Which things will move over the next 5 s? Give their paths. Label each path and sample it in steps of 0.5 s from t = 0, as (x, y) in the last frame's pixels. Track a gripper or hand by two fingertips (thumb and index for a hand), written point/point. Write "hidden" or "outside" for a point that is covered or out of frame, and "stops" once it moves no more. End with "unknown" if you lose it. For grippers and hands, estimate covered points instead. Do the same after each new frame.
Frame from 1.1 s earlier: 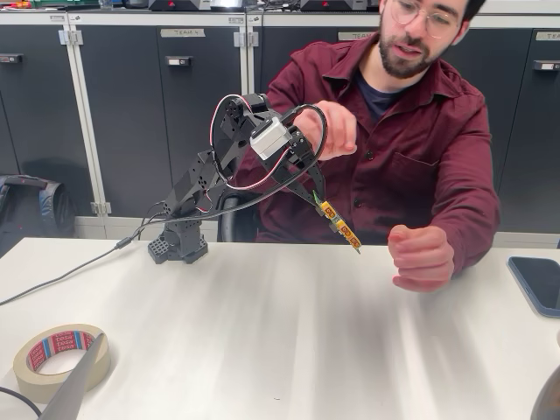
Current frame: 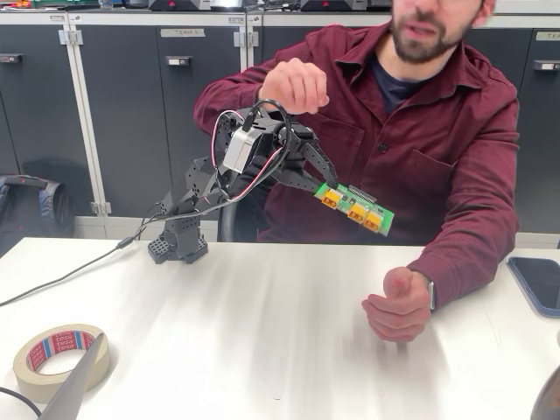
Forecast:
green circuit board with yellow connectors: (354, 208) (382, 269) (367, 342) (387, 327) (407, 313) (420, 291) (419, 263) (415, 249) (417, 260) (432, 275) (449, 260)
robot gripper: (334, 187)/(325, 191) (361, 245)/(353, 250) (349, 313)/(342, 316) (369, 302)/(363, 306) (389, 292)/(385, 296) (404, 275)/(400, 279) (405, 251)/(403, 256) (401, 237)/(398, 242) (402, 248)/(399, 254) (412, 263)/(410, 269) (426, 249)/(424, 255)
hand on the left: (327, 100)/(322, 104) (309, 63)/(316, 81) (325, 187)/(326, 200) (340, 194)/(351, 213) (355, 201)/(376, 225) (359, 212)/(378, 235) (353, 218)/(360, 237) (352, 214)/(361, 234) (355, 213)/(363, 231) (365, 209)/(372, 228) (362, 205)/(373, 229)
hand on the right: (394, 276)/(367, 298) (437, 248)/(417, 272) (429, 260)/(411, 271) (448, 272)/(434, 284) (468, 284)/(456, 297) (479, 277)/(469, 294) (480, 257)/(468, 279) (475, 246)/(467, 264) (441, 206)/(442, 213) (395, 179)/(405, 168) (407, 162)/(412, 160)

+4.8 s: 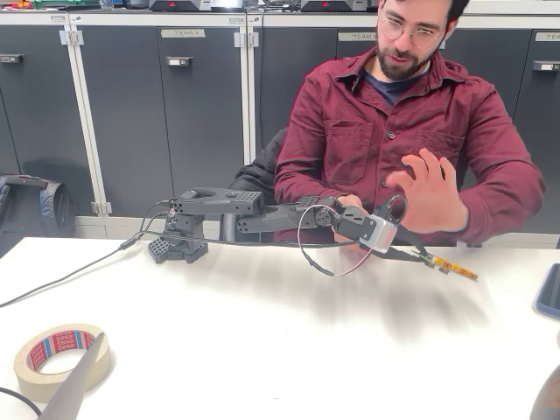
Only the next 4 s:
green circuit board with yellow connectors: (446, 265) (453, 251) (455, 245) (456, 259) stops
robot gripper: (424, 254)/(422, 260) (428, 241)/(427, 248) (431, 237)/(431, 245) (433, 251)/(431, 257) stops
hand on the left: (361, 204)/(371, 229) (364, 206)/(376, 228) (406, 191)/(412, 191) (423, 190)/(436, 198) (425, 194)/(438, 206) (415, 210)/(425, 213) (390, 214)/(399, 223) (384, 206)/(394, 223) (452, 181)/(465, 186)
hand on the right: (388, 181)/(403, 158) (435, 133)/(425, 164) (469, 214)/(478, 232) (455, 218)/(460, 231) (460, 223)/(463, 238) outside outside outside outside

